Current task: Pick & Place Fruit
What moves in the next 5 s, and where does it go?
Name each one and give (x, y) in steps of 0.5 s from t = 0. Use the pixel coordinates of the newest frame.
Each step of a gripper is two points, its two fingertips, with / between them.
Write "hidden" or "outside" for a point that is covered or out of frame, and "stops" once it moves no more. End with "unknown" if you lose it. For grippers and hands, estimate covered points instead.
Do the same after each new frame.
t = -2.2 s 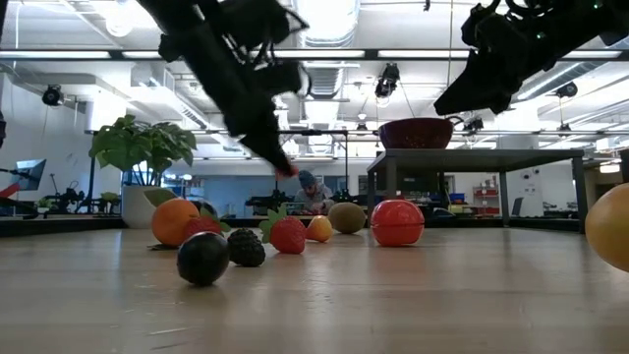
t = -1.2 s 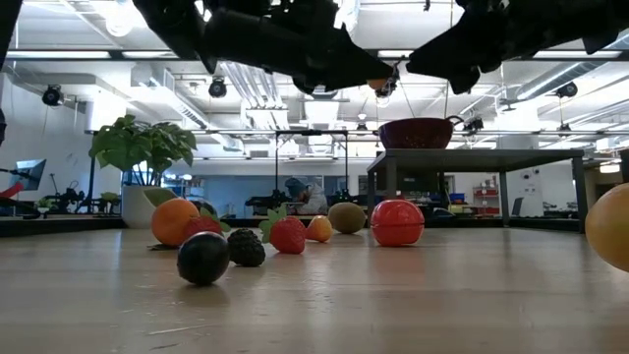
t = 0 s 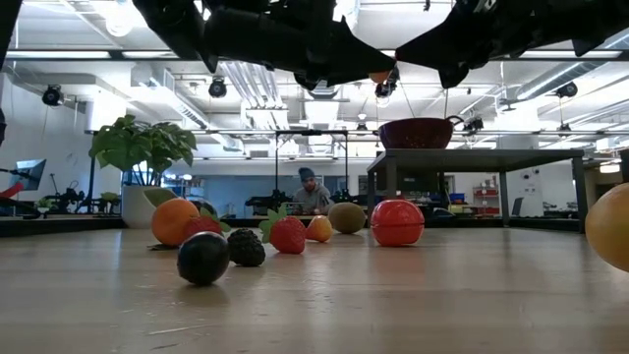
small red-orange pear: (380, 73) (381, 72) (388, 56) (398, 42) (412, 63) (407, 95) hidden hidden hidden hidden hidden
robot's left gripper: (385, 71)/(391, 65) (383, 79)/(391, 70) (380, 84)/(393, 70) (379, 84)/(393, 71) (379, 85)/(393, 70) (379, 88)/(392, 73) (378, 92)/(391, 78) (377, 92)/(391, 79) (377, 92)/(391, 79) (377, 92)/(391, 79) (376, 98)/(388, 86)
robot's right gripper: (395, 55)/(395, 56) (395, 55)/(395, 55) (395, 54)/(395, 55) (411, 34)/(411, 34) (420, 47)/(420, 47) (410, 96)/(410, 96) (412, 126)/(412, 126) (422, 133)/(422, 133) (419, 131)/(424, 132) (413, 81)/(419, 84) (431, 50)/(433, 57)

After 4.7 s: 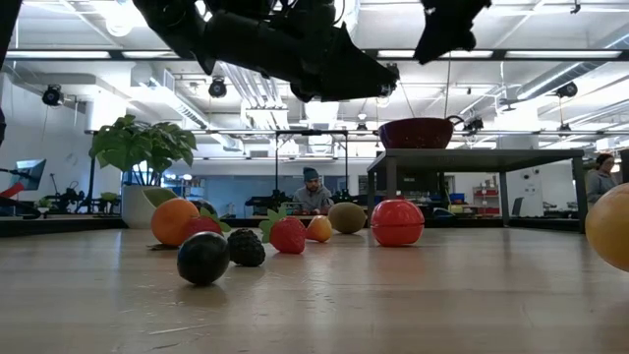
small red-orange pear: (318, 229) (318, 229) (318, 229) (318, 229) (318, 229) (318, 229) (319, 229) (325, 224) (338, 210) (351, 197) (382, 150)
robot's left gripper: (378, 92)/(390, 80) (369, 116)/(379, 110) (305, 194)/(297, 202) (292, 215)/(286, 224) (304, 231)/(294, 240) (305, 245)/(295, 252) (301, 247)/(295, 251) (297, 249)/(296, 250) (302, 242)/(302, 242) (322, 202)/(322, 202) (359, 151)/(359, 151)
robot's right gripper: (414, 58)/(418, 63) (447, 62)/(449, 70) (443, 94)/(444, 100) (439, 99)/(439, 103) (438, 98)/(438, 101) (437, 98)/(437, 100) (438, 98)/(438, 101) (438, 97)/(438, 101) (438, 98)/(438, 100) (437, 96)/(437, 100) (436, 86)/(434, 96)

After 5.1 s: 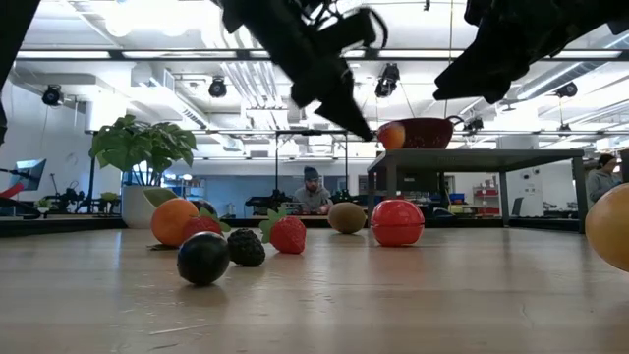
small red-orange pear: (391, 136) (416, 91) (420, 88) (420, 87) (421, 87) (423, 85) (428, 81) (429, 60) (415, 102) hidden hidden
robot's left gripper: (368, 137)/(368, 137) (392, 97)/(392, 97) (396, 93)/(396, 93) (397, 92)/(397, 92) (397, 91)/(399, 91) (358, 125)/(363, 130) (365, 105)/(372, 102) (366, 62)/(367, 49) stops
robot's right gripper: (436, 85)/(434, 97) (418, 86)/(416, 101) (413, 85)/(411, 98) (412, 89)/(411, 95) (412, 89)/(411, 95) (416, 97)/(416, 103) (417, 84)/(421, 89) (419, 65)/(425, 69) (403, 109)/(410, 112) (402, 131)/(409, 132) (400, 131)/(410, 133)

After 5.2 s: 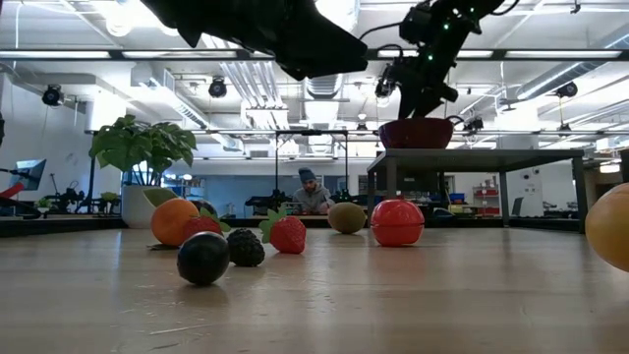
dark round cherry: (203, 259) (203, 259) (203, 259) (203, 259) (203, 259) (203, 259) (203, 259) (203, 259) (203, 259) (227, 229) (272, 184)
robot's left gripper: (364, 67)/(363, 52) (354, 88)/(351, 75) (332, 113)/(320, 102) (294, 107)/(275, 89) (261, 81)/(215, 53) (250, 156)/(185, 143) (241, 207)/(152, 200) (236, 266)/(138, 279) (235, 273)/(156, 286) (227, 270)/(186, 277) (335, 104)/(320, 97)
robot's right gripper: (399, 120)/(410, 123) (410, 85)/(417, 90) (424, 91)/(428, 97) (424, 124)/(428, 130) (416, 101)/(419, 110) (417, 100)/(420, 108) (418, 102)/(420, 109) (418, 103)/(421, 110) (419, 105)/(421, 111) (420, 105)/(421, 111) (421, 110)/(424, 116)

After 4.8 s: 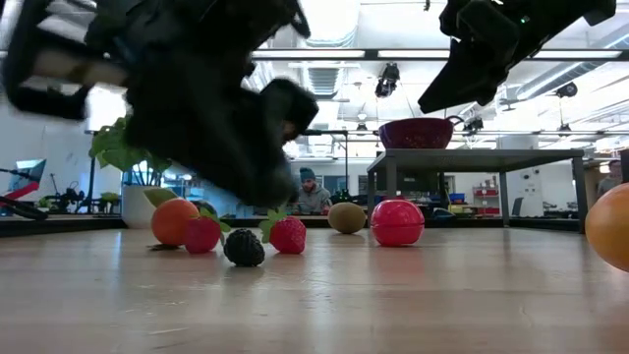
dark round cherry: (272, 184) hidden hidden hidden hidden hidden hidden hidden hidden (381, 12) (395, 41)
robot's left gripper: (290, 196)/(262, 197) (362, 1)/outside outside outside outside outside outside (357, 9)/outside (355, 13)/outside (336, 42)/(345, 36) (324, 60)/(334, 58)
robot's right gripper: (419, 105)/(421, 111) (418, 106)/(420, 113) (400, 75)/(400, 83) (359, 45)/(359, 54) (327, 21)/(329, 30) (330, 18)/(330, 21) (330, 23)/(330, 23) (331, 28)/(331, 28) (337, 41)/(337, 41) (370, 52)/(370, 52) (388, 77)/(388, 77)

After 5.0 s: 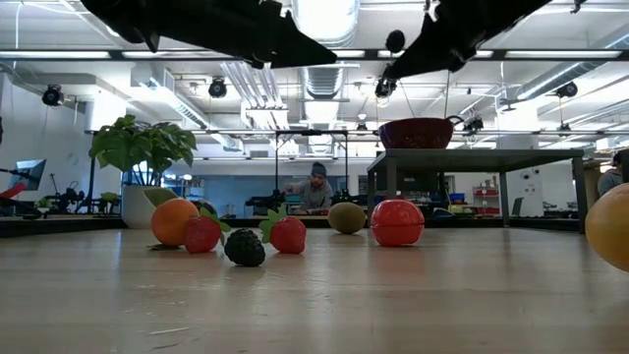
dark round cherry: (395, 41) (425, 76) (413, 90) (400, 111) (399, 113) hidden hidden hidden hidden hidden hidden
robot's left gripper: (324, 60)/(334, 58) (324, 59)/(334, 57) (325, 56)/(335, 54) (325, 56)/(335, 54) (325, 54)/(336, 52) (325, 54)/(336, 52) (325, 56)/(336, 53) (323, 69)/(332, 67) (299, 91)/(305, 86) (262, 101)/(253, 83) (235, 129)/(211, 107)
robot's right gripper: (388, 77)/(388, 77) (422, 102)/(422, 102) (413, 112)/(413, 112) (400, 129)/(401, 129) (407, 131)/(408, 131) (400, 112)/(405, 113) (377, 62)/(380, 65) (368, 36)/(368, 39) (403, 64)/(403, 68) (422, 65)/(421, 70) (429, 50)/(427, 55)

